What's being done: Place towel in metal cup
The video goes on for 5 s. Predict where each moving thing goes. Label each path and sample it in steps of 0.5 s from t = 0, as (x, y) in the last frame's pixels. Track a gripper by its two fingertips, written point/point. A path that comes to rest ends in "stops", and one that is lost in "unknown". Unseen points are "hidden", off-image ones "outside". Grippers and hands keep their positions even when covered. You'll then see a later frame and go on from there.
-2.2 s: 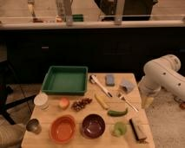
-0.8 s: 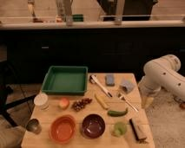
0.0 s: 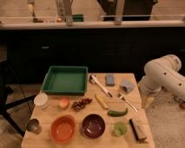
robot's right gripper: (142, 109)/(137, 88) (139, 104)/(128, 84) (135, 102)/(122, 85) (135, 102)/(122, 85) (133, 102)/(120, 85) (131, 99)/(119, 84) (131, 97)/(119, 83) (131, 97)/(120, 83) (130, 96)/(119, 82) (129, 95)/(119, 81) (129, 95)/(120, 81)

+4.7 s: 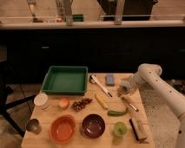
grey-blue towel: (127, 86) (127, 86) (127, 86) (126, 86) (126, 86) (126, 86) (126, 86) (122, 86) (116, 86) (109, 86) (103, 87)
robot's right gripper: (129, 95)/(120, 81) (129, 95)/(121, 81) (129, 95)/(121, 81) (126, 92)/(121, 84) (124, 89)/(124, 88) (124, 89)/(124, 88) (125, 88)/(124, 87) (122, 87)/(122, 86) (114, 89)/(113, 88) (110, 89)/(109, 89) (103, 91)/(102, 90)

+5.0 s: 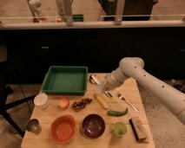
grey-blue towel: (103, 87) (99, 88) (99, 88) (91, 84) (78, 85) (66, 90) (59, 95) (58, 96) (56, 95) (41, 100) (29, 107)
robot's right gripper: (103, 91)/(102, 90) (101, 91)/(100, 91) (101, 91)/(100, 91) (94, 88)/(93, 87) (80, 88)/(79, 88) (69, 93)/(68, 93) (62, 99)/(61, 100) (62, 99)/(61, 100) (61, 99)/(60, 100) (46, 100)/(45, 101) (33, 109)/(32, 110)

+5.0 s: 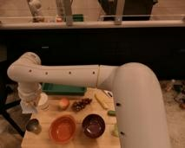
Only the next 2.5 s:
grey-blue towel: (29, 107) (28, 113) (26, 122) (24, 126) (25, 126) (27, 126)
robot's right gripper: (33, 109)/(32, 110) (30, 115)/(29, 116) (28, 124)/(27, 125) (27, 129)/(25, 131) (27, 129)/(26, 130) (29, 128)/(28, 129)

